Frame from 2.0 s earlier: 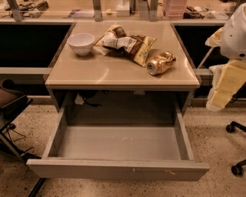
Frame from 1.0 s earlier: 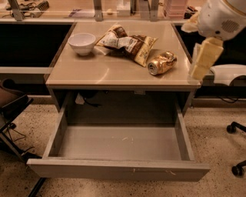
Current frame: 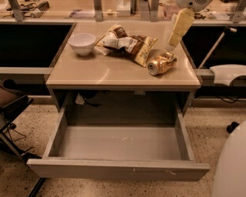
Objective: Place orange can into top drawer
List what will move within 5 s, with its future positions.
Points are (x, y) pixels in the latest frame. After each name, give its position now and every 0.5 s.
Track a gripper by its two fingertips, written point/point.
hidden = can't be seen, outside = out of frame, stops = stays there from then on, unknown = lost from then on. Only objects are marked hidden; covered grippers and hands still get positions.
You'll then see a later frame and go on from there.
orange can: (162, 63) (162, 63) (162, 63) (162, 63) (162, 63) (162, 63) (162, 63) (161, 63) (160, 65) (172, 57) (196, 42)
robot gripper with yellow fingers: (169, 49)/(162, 6) (169, 57)/(166, 18) (166, 64)/(163, 29) (160, 69)/(157, 40) (158, 71)/(155, 44) (158, 72)/(155, 48) (156, 73)/(154, 56) (155, 73)/(153, 60) (155, 73)/(153, 61) (165, 63)/(163, 52) (184, 44)/(183, 36)

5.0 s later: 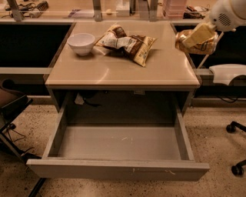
orange can: (196, 42) (211, 35) (210, 38) (192, 58) (157, 99) (147, 100) (145, 109) (140, 117) (135, 125) (132, 130) (134, 129)
robot gripper with yellow fingers: (184, 44)/(183, 36) (194, 35)/(194, 27) (192, 38)/(192, 29) (176, 58)/(177, 49) (146, 98)/(148, 89) (137, 99)/(139, 89) (136, 107)/(138, 98) (132, 116)/(134, 108) (128, 124)/(130, 117) (125, 129)/(128, 122) (127, 127)/(129, 121)

